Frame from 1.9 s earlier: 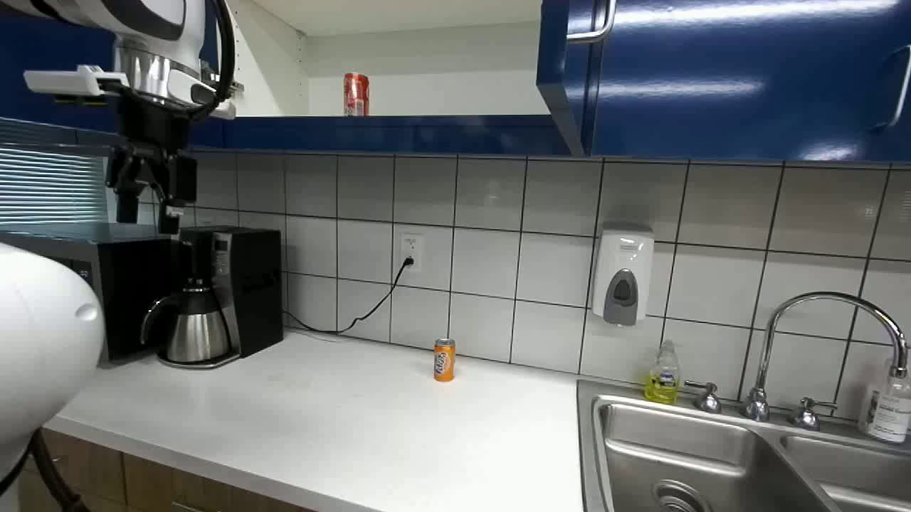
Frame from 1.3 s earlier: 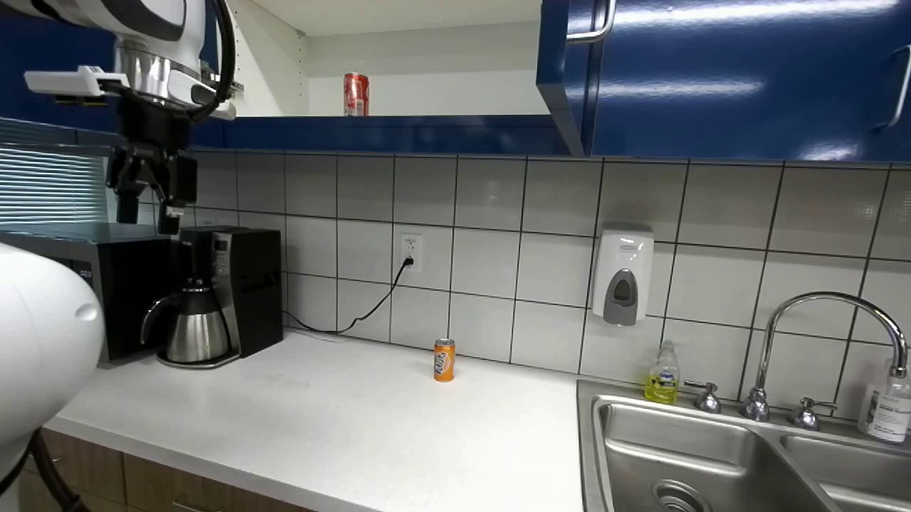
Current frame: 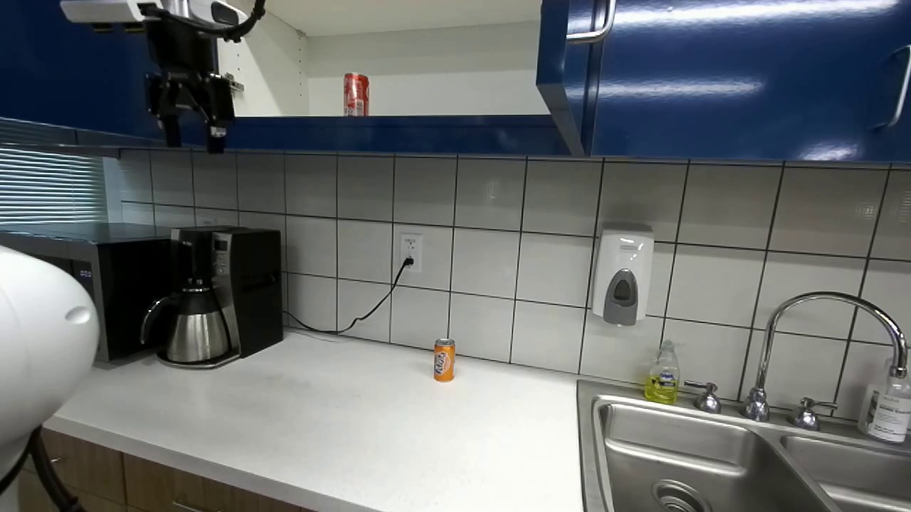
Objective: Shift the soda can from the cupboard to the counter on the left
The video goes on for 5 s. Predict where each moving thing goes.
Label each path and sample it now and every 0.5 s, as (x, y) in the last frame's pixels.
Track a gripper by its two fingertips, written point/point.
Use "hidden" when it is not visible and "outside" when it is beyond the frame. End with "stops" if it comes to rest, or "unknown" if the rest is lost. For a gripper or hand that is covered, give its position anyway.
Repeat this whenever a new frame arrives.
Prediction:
gripper: (218, 153)/(177, 148) (242, 129)/(203, 124) (276, 116)/(239, 112) (294, 111)/(253, 108) (309, 109)/(269, 104) (315, 107)/(277, 101) (324, 99)/(286, 94) (338, 105)/(301, 102) (348, 103)/(313, 101) (355, 98)/(320, 98) (361, 96)/(327, 96)

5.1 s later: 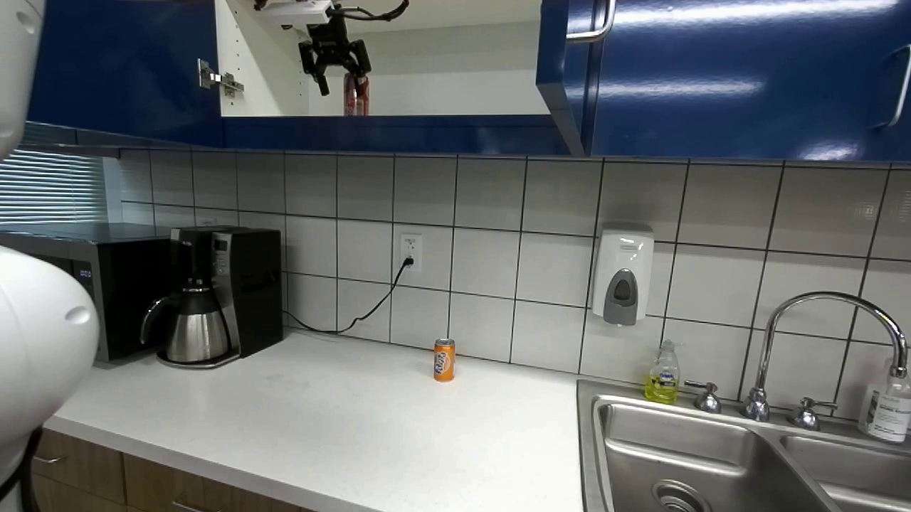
red soda can: (356, 97) (356, 97) (356, 97) (356, 97) (355, 97) (354, 97) (353, 96) (348, 93) (340, 78) (329, 68) (314, 77)
gripper: (361, 96)/(327, 96) (364, 98)/(331, 98) (365, 99)/(332, 99) (369, 100)/(336, 100) (370, 102)/(338, 102) (366, 108)/(345, 108) (366, 108)/(345, 108) (359, 103)/(338, 103) (352, 86)/(330, 86) (341, 73)/(319, 74) (326, 81)/(302, 82)

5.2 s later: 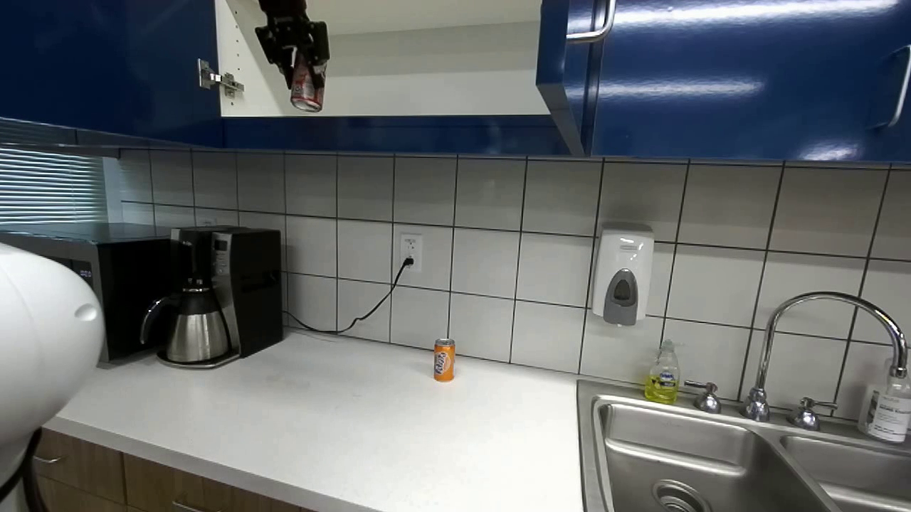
red soda can: (307, 81) (295, 106) (291, 131) (297, 154) (302, 180) (305, 200) (308, 222) (308, 245) (307, 263) stops
gripper: (320, 88)/(296, 89) (307, 113)/(283, 113) (305, 138)/(280, 138) (310, 162)/(285, 161) (315, 187)/(290, 185) (318, 207)/(293, 204) (319, 229)/(295, 225) (319, 255)/(295, 250) (318, 272)/(294, 266) stops

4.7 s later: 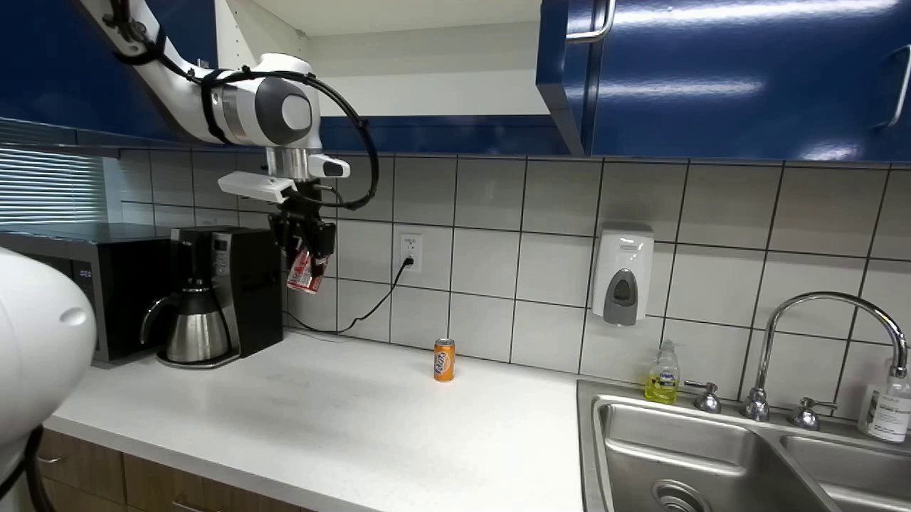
red soda can: (307, 267) (307, 267) (309, 274) (313, 288) (318, 308) (323, 327) (332, 346) (342, 360) (341, 373) (341, 381) (344, 384)
gripper: (318, 275)/(295, 270) (318, 275)/(295, 270) (318, 281)/(294, 275) (323, 295)/(300, 290) (328, 317)/(305, 312) (332, 338)/(309, 332) (341, 356)/(319, 350) (352, 369)/(330, 363) (352, 382)/(330, 376) (349, 391)/(328, 385) (353, 394)/(332, 388)

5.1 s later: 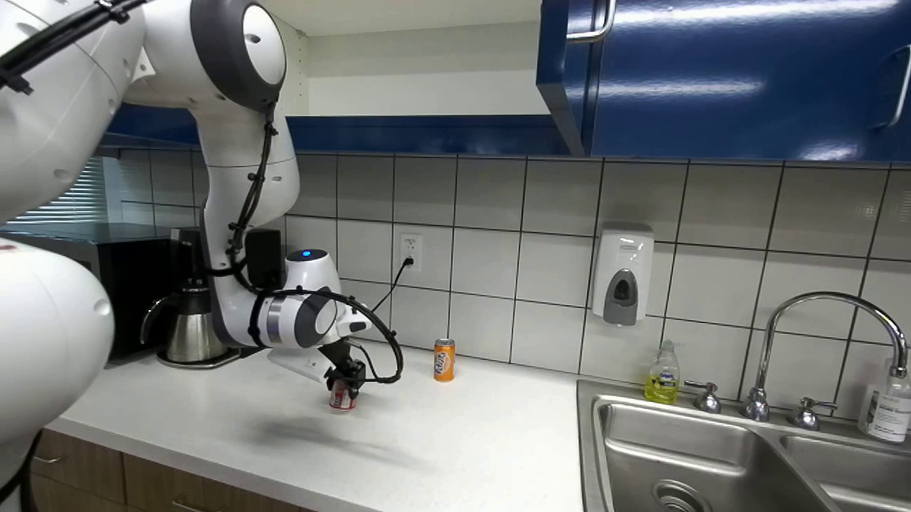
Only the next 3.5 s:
gripper: (353, 394)/(332, 388) (353, 395)/(333, 388) (357, 394)/(328, 385) (353, 394)/(322, 385) (338, 397)/(305, 387) (326, 387)/(293, 378) (320, 372)/(287, 364) (318, 358)/(284, 349)

